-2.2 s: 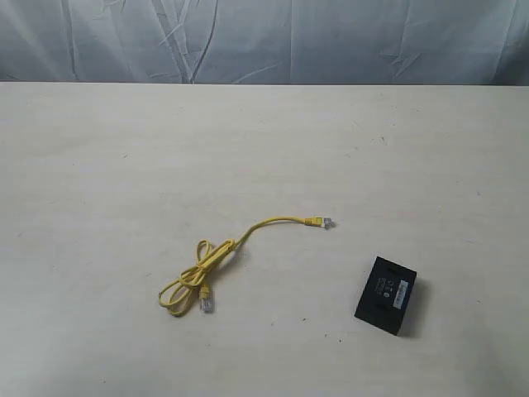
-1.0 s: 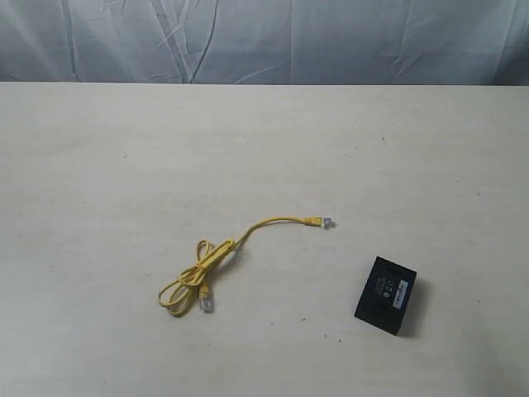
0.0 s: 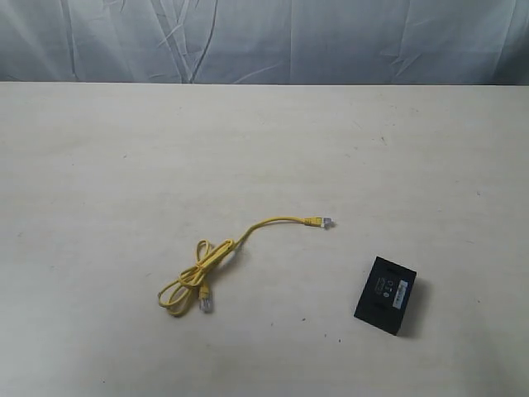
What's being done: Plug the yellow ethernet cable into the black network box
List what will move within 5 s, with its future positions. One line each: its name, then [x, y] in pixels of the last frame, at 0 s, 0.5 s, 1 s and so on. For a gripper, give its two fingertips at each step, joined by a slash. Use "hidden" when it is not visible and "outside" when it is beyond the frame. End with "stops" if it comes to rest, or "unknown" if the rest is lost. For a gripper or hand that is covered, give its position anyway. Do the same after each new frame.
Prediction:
yellow ethernet cable: [218, 264] [218, 264] [218, 264] [218, 264] [215, 264] [203, 259] [178, 265] [161, 285] [165, 281] [168, 278] [171, 277]
robot's left gripper: outside [194, 142]/[195, 142] [289, 212]/[289, 212] [290, 207]/[289, 222] [293, 219]/[293, 231] [271, 189]/[271, 192] [243, 209]/[243, 212] [237, 213]/[237, 216] [238, 211]/[238, 214] [241, 208]/[241, 210] [242, 207]/[242, 209]
robot's right gripper: outside outside outside outside outside outside outside outside outside [452, 294]/[452, 294] [409, 294]/[409, 294]

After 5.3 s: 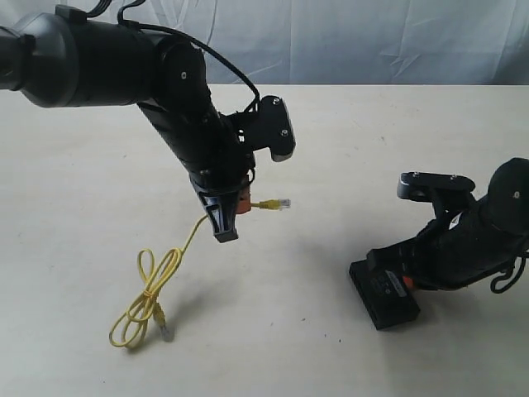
yellow ethernet cable: [172, 275] [179, 333] [216, 355] [228, 357] [235, 358] [241, 362] [248, 366] [251, 364] [251, 350] [252, 339] [253, 338]
black network box: [384, 293] [384, 292] [384, 292] [385, 294] [385, 294] [384, 295] [381, 295] [380, 290] [373, 276] [369, 265] [367, 265]
robot's left gripper: [246, 208]/[246, 211] [262, 264]/[263, 267] [306, 301]/[306, 304] [323, 310]/[324, 313] [323, 310]/[324, 313] [321, 309]/[322, 312] [320, 314]/[321, 317] [323, 309]/[324, 312] [320, 294]/[321, 297] [314, 270]/[315, 272] [309, 253]/[318, 272]
robot's right gripper: [406, 284]/[406, 284] [432, 257]/[432, 257] [416, 270]/[416, 270] [410, 271]/[410, 271] [402, 276]/[402, 276] [403, 283]/[403, 283] [402, 287]/[402, 287] [400, 286]/[400, 286] [395, 273]/[395, 273] [391, 259]/[391, 259] [392, 259]/[392, 259]

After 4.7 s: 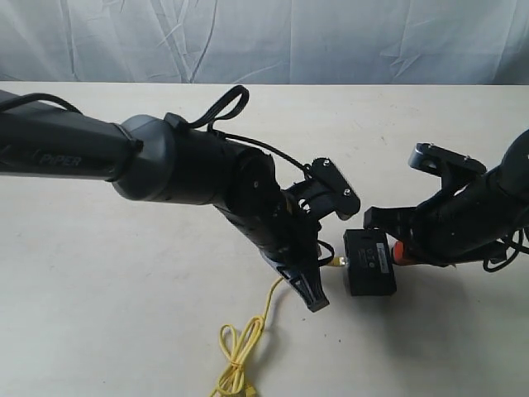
robot's left gripper: [313, 268]/[315, 273] [225, 192]/[225, 193] outside outside stops
robot's right gripper: [391, 259]/[391, 259] [413, 228]/[413, 228] outside outside outside outside outside outside outside outside outside

